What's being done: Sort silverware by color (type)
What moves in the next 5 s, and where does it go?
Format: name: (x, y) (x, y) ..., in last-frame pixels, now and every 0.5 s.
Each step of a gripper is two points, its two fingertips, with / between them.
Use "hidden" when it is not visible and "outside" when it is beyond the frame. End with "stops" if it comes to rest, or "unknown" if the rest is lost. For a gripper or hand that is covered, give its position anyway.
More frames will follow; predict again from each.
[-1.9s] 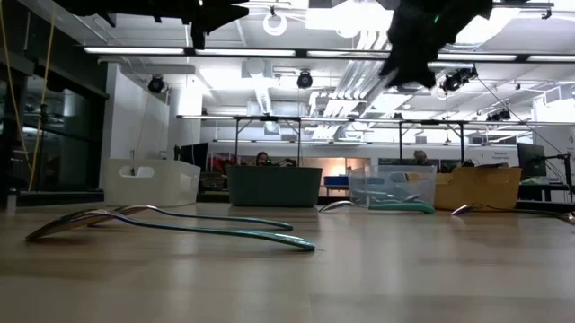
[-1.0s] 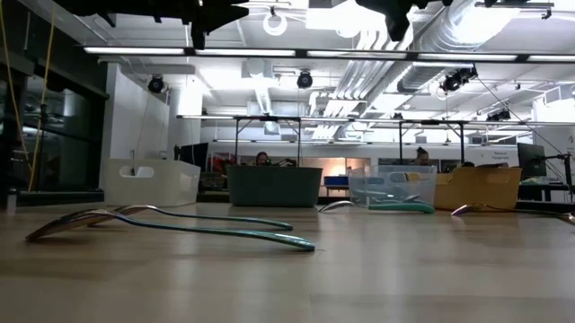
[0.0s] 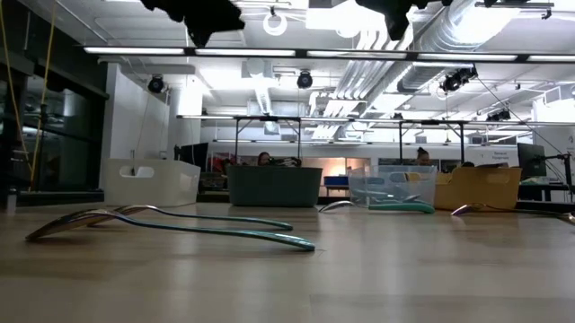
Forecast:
iridescent metal utensil: (182, 216) (182, 216) (182, 216) (182, 216) (183, 216) (187, 215) (195, 164) (208, 83) (222, 12) stops
robot's left gripper: (244, 25)/(241, 15) (206, 140)/(200, 133) (180, 202)/(170, 199) (177, 225)/(167, 223) (177, 225)/(169, 224) (179, 225)/(175, 225) (183, 187)/(183, 187) (219, 88)/(219, 88) outside outside outside
robot's right gripper: outside/(356, 1) outside/(358, 9) outside/(362, 18) (369, 4)/(364, 23) (369, 4)/(364, 24) (369, 4)/(364, 24) (369, 4)/(364, 23) (370, 4)/(365, 24) outside/(360, 12) outside/(355, 10) outside/(355, 10)

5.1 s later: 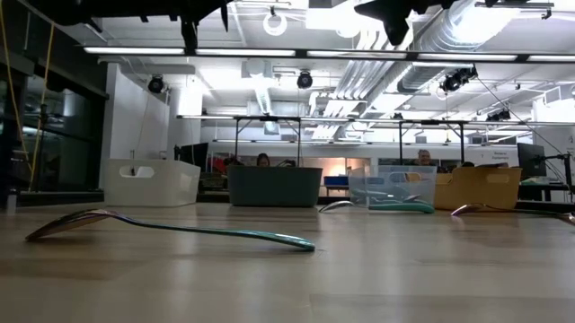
iridescent metal utensil: (223, 10) (223, 10) (223, 10) (202, 49) (186, 88) (174, 115) (159, 153) (151, 166) (146, 171) hidden hidden
robot's left gripper: outside outside outside (219, 34)/(219, 34) (187, 94)/(188, 94) (178, 116)/(178, 116) (161, 155)/(161, 155) (146, 171)/(147, 171) (146, 170)/(149, 171) (178, 124)/(186, 122) (204, 16)/(206, 4)
robot's right gripper: outside/(355, 10) outside/(355, 11) outside/(355, 11) outside/(354, 15) (360, 3)/(356, 21) (360, 4)/(357, 22) (361, 6)/(358, 24) (362, 11)/(359, 29) (362, 11)/(359, 29) (360, 4)/(357, 23) outside/(354, 16)

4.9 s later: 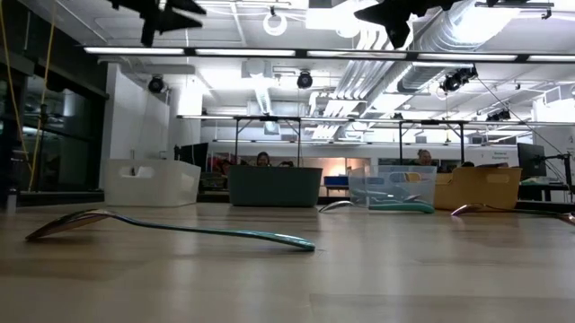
robot's left gripper: (202, 27)/(206, 17) outside outside outside outside outside outside outside stops
robot's right gripper: outside/(354, 16) outside/(354, 16) (359, 3)/(355, 20) (358, 1)/(355, 19) (370, 28)/(368, 46) (369, 19)/(364, 35) (367, 15)/(362, 31) (366, 14)/(361, 30) (372, 24)/(371, 45) (516, 120)/(542, 124) (547, 202)/outside

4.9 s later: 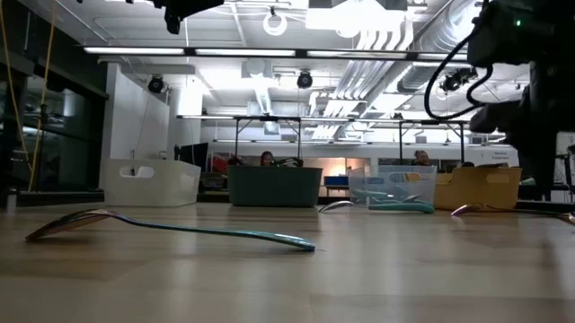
iridescent copper-toned spoon: (503, 210) (503, 210) (503, 210) (503, 210) (502, 205) (410, 172) (423, 187) (437, 201) (445, 210) stops
iridescent gold-toned utensil: (559, 216) (559, 216) (559, 216) (561, 216) (559, 211) (452, 102) (403, 72) (354, 41) (326, 21) stops
robot's left gripper: (224, 0)/outside (224, 3)/outside (224, 4)/outside (224, 4)/outside (224, 4)/outside (223, 5)/outside (224, 3)/outside outside outside outside outside
robot's right gripper: (549, 193)/outside (546, 208)/outside (561, 227)/outside (569, 228)/(573, 228) (561, 216)/(563, 216) (439, 112)/(440, 112) (346, 59)/(346, 60) (308, 9)/(308, 11) stops

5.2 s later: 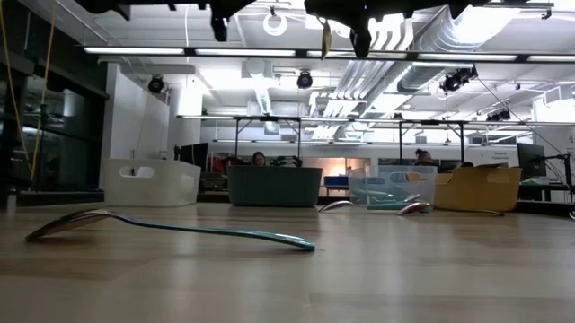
iridescent gold-toned utensil: (326, 24) (324, 24) (324, 28) (265, 27) (235, 21) (243, 35) (262, 83) (280, 129) (285, 150) (286, 157) hidden
robot's left gripper: outside outside outside outside outside outside (272, 67)/(273, 66) (288, 123)/(288, 124) (288, 151)/(288, 151) (289, 157)/(288, 159) (283, 143)/(281, 148)
robot's right gripper: (306, 7)/(306, 8) (306, 3)/(306, 4) (307, 5)/(307, 9) outside/(329, 8) outside/(344, 2) outside/(344, 2) outside/(345, 4) (348, 14)/(349, 25) stops

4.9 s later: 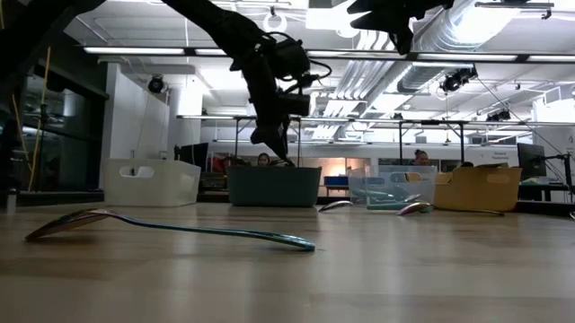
iridescent metal spoon: (164, 228) (164, 228) (164, 228) (164, 228) (164, 228) (164, 228) (164, 228) (164, 228) (163, 228) (160, 226) (163, 119)
robot's left gripper: (285, 152)/(283, 157) (272, 80)/(277, 76) (243, 4)/outside outside outside outside (230, 55)/(224, 42) (181, 146)/(161, 134) (155, 215)/(132, 210) (146, 241)/(134, 243) (161, 145)/(161, 145)
robot's right gripper: (348, 14)/(349, 25) (348, 14)/(349, 25) (348, 13)/(349, 25) (348, 14)/(349, 25) (348, 14)/(349, 25) (348, 14)/(349, 25) (348, 14)/(349, 25) (350, 17)/(350, 28) (359, 37)/(360, 47) stops

